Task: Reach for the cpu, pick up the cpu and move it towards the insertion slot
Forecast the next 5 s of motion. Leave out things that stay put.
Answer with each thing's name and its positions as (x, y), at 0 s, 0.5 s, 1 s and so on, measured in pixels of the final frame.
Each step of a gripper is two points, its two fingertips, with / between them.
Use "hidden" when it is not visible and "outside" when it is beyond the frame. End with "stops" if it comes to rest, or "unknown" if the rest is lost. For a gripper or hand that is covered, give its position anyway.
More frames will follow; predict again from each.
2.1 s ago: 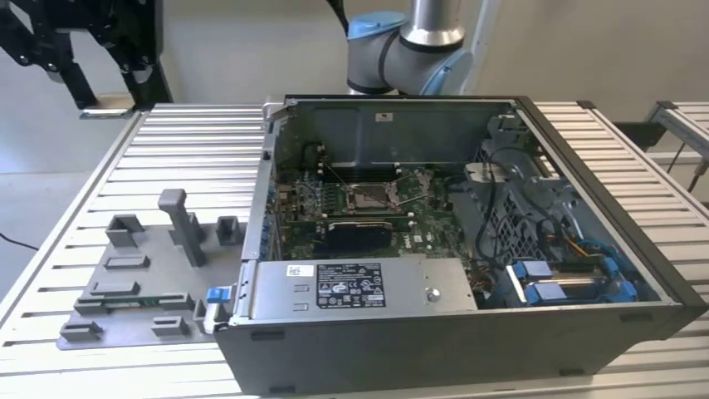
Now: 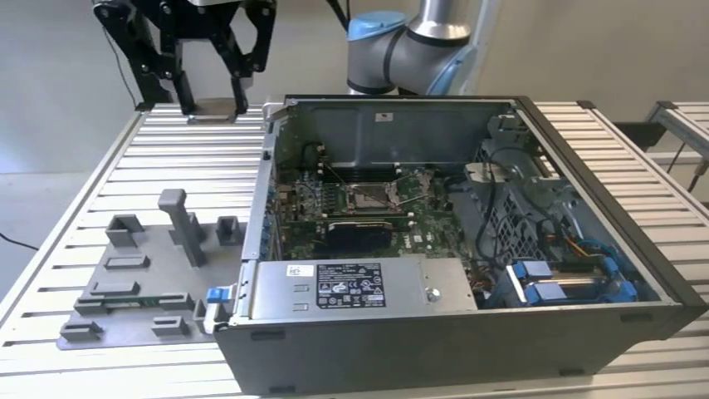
silver square CPU: (213, 111) (238, 112) (262, 113) (285, 114) (308, 115) (330, 116) (352, 117) (374, 117) (386, 118) (391, 118) (394, 117)
gripper: (223, 113)/(223, 113) (247, 115)/(247, 115) (270, 117)/(270, 117) (292, 118)/(292, 118) (314, 120)/(314, 120) (336, 122)/(336, 122) (357, 123)/(357, 123) (377, 124)/(377, 124) (394, 125)/(394, 125) stops

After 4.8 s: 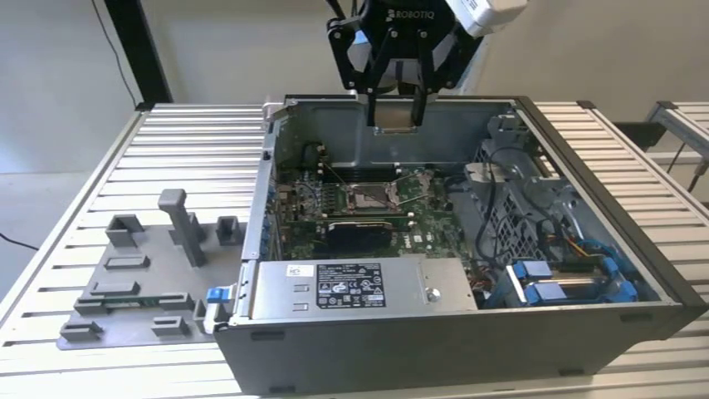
silver square CPU: (394, 119) (393, 115) (391, 111) (389, 108) (388, 104) (386, 100) (385, 95) (384, 91) (385, 87) stops
gripper: (397, 126)/(397, 126) (396, 123)/(396, 123) (394, 118)/(394, 118) (393, 113)/(393, 113) (391, 108)/(391, 108) (390, 104)/(390, 104) (388, 98)/(388, 98) (386, 93)/(386, 93) (388, 89)/(388, 89) stops

